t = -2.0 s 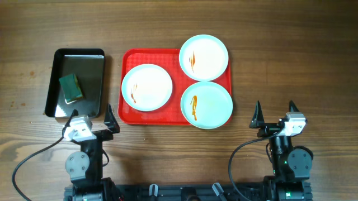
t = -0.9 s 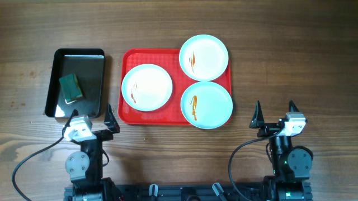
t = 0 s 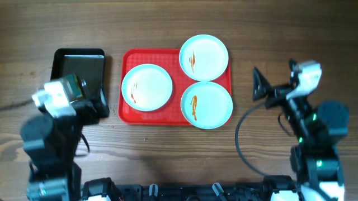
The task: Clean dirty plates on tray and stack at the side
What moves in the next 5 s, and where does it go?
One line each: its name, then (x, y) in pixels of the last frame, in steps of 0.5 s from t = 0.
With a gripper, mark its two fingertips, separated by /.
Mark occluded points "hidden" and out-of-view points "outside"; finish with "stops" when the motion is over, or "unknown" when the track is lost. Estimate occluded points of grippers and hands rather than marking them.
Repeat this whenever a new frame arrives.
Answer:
green and yellow sponge: (71, 88) (71, 88) (71, 88) (71, 88) (72, 89) (75, 90) (78, 86) (99, 78) (135, 87) (133, 97) (141, 89)
robot's left gripper: (67, 88)/(101, 84) (87, 87)/(113, 77) (59, 87)/(85, 71) (54, 89)/(79, 72) (60, 85)/(79, 75) (69, 88)/(73, 86) (74, 92)/(74, 92) (87, 74)/(87, 74) (139, 86)/(139, 86) (139, 93)/(139, 93) (131, 91)/(131, 91)
robot's right gripper: (255, 69)/(288, 61) (225, 41)/(248, 40) (168, 82)/(178, 81) (169, 84)/(171, 84) stops

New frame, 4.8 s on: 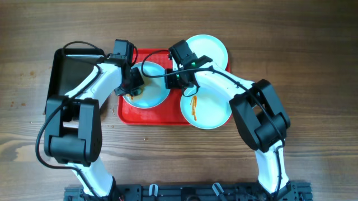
green and yellow sponge: (136, 90) (148, 87) (150, 95) (143, 96) (120, 91) (90, 89) (82, 91) (82, 92) (82, 92) (82, 92) (76, 80)
light blue plate: (146, 85) (147, 85) (147, 90) (145, 90) (144, 88) (145, 88) (145, 88) (151, 82) (153, 65) (153, 46) (154, 60)
robot's left gripper: (133, 87)/(133, 87) (156, 93)/(157, 93) (133, 100)/(133, 100) (146, 93)/(146, 93) (127, 77)/(127, 77) (81, 82)/(82, 82) (80, 90)/(80, 90) (80, 91)/(80, 91) (80, 91)/(80, 91) (80, 91)/(80, 91) (80, 94)/(80, 94)
robot's right gripper: (169, 84)/(169, 84) (169, 84)/(169, 84) (167, 86)/(167, 86) (167, 86)/(167, 86) (166, 87)/(166, 87) (161, 84)/(172, 84) (164, 84)/(171, 84) (173, 86)/(173, 86) (183, 61)/(183, 61) (172, 46)/(172, 46) (169, 62)/(169, 62)

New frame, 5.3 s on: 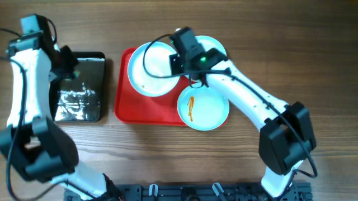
green and yellow sponge: (73, 72) (103, 66) (143, 94) (140, 94) (138, 91) (138, 89) (136, 77) (145, 77) (135, 94) (140, 87) (140, 85)
light blue plate: (154, 69) (150, 84) (149, 80) (147, 80) (147, 79) (148, 79) (149, 80) (149, 80) (148, 85) stops
robot's left gripper: (71, 71)/(71, 71) (105, 65)/(105, 65) (142, 92)/(142, 92) (136, 90)/(136, 90) (135, 91)/(135, 91) (134, 87)/(134, 87) (131, 72)/(131, 72) (145, 78)/(145, 78) (135, 92)/(135, 92) (140, 86)/(140, 86) (137, 85)/(137, 85)
robot's right gripper: (178, 63)/(178, 63) (174, 81)/(174, 81) (172, 79)/(172, 79) (171, 80)/(171, 80) (168, 74)/(173, 75) (171, 81)/(171, 81) (172, 82)/(172, 82) stops

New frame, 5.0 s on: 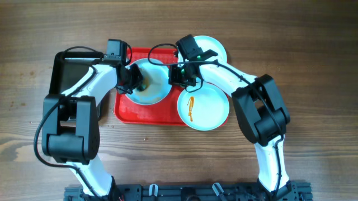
green and yellow sponge: (140, 84) (139, 88) (138, 92) (136, 95) (127, 90) (111, 77) (101, 74) (98, 77) stops
light blue plate: (148, 82) (147, 85) (146, 88) (146, 90) (144, 87) (145, 85) (154, 82) (154, 59) (157, 45) (180, 45) (217, 50)
robot's left gripper: (138, 84)/(138, 84) (153, 85)/(153, 85) (146, 82)/(146, 82) (132, 94)/(132, 94) (126, 88)/(126, 88) (107, 71)/(107, 71) (100, 71)/(100, 71) (94, 74)/(94, 74) (95, 75)/(96, 75) stops
robot's right gripper: (170, 83)/(171, 83) (172, 82)/(172, 82) (170, 84)/(170, 84) (168, 86)/(168, 86) (168, 85)/(168, 85) (164, 81)/(172, 82) (175, 85)/(175, 85) (177, 56)/(177, 56) (171, 41)/(171, 41) (169, 61)/(169, 61) (255, 48)/(256, 48)

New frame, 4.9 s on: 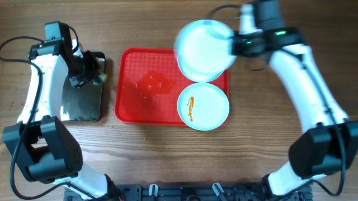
green and yellow sponge: (100, 78) (100, 78) (100, 77) (101, 75) (95, 82) (90, 89) (86, 94) stops
light blue plate: (205, 47) (271, 65) (265, 78) stops
light blue plate: (203, 107) (203, 107) (203, 107) (203, 107) (203, 107) (203, 107) (203, 107) (203, 107) (196, 111) (172, 112) (152, 103)
robot's left gripper: (97, 74)/(98, 74) (97, 74)/(98, 74) (97, 74)/(98, 74) (99, 71)/(99, 71) (86, 78)/(86, 78) (85, 87)/(85, 87) (86, 92)/(86, 91) stops
robot's right gripper: (239, 47)/(239, 47) (292, 78)/(292, 78) (278, 90)/(284, 95) (237, 85)/(246, 89) (223, 101)/(231, 103) (220, 113)/(224, 113) (224, 111)/(229, 112) (226, 111)/(233, 112) (223, 115)/(227, 116) (194, 103)/(194, 103) (175, 96)/(182, 97)

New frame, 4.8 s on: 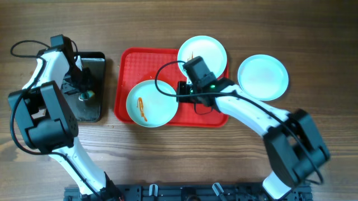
green and yellow sponge: (86, 94) (86, 93) (86, 92) (86, 85) (113, 73) (130, 81) (138, 89) (143, 95) (141, 94) (142, 97) (143, 100)
light blue plate: (152, 103) (152, 103) (151, 97) (150, 93) (149, 93) (149, 93) (150, 91) (150, 89) (149, 88) (148, 90) (148, 92)
robot's left gripper: (86, 91)/(86, 91) (86, 90)/(87, 90) (87, 90)/(87, 90) (83, 83)/(83, 83) (113, 75)/(113, 74) (135, 81)/(135, 81) (143, 93)/(143, 93) (143, 93)/(143, 93) (137, 87)/(137, 87) (135, 97)/(135, 97) (146, 98)/(146, 98)
robot's right gripper: (179, 94)/(179, 94) (175, 98)/(180, 98) (174, 95)/(174, 95) (169, 89)/(175, 89) (169, 89)/(174, 89) (173, 91)/(173, 91) (174, 87)/(174, 87) (171, 88)/(175, 88) (171, 89)/(171, 89) stops

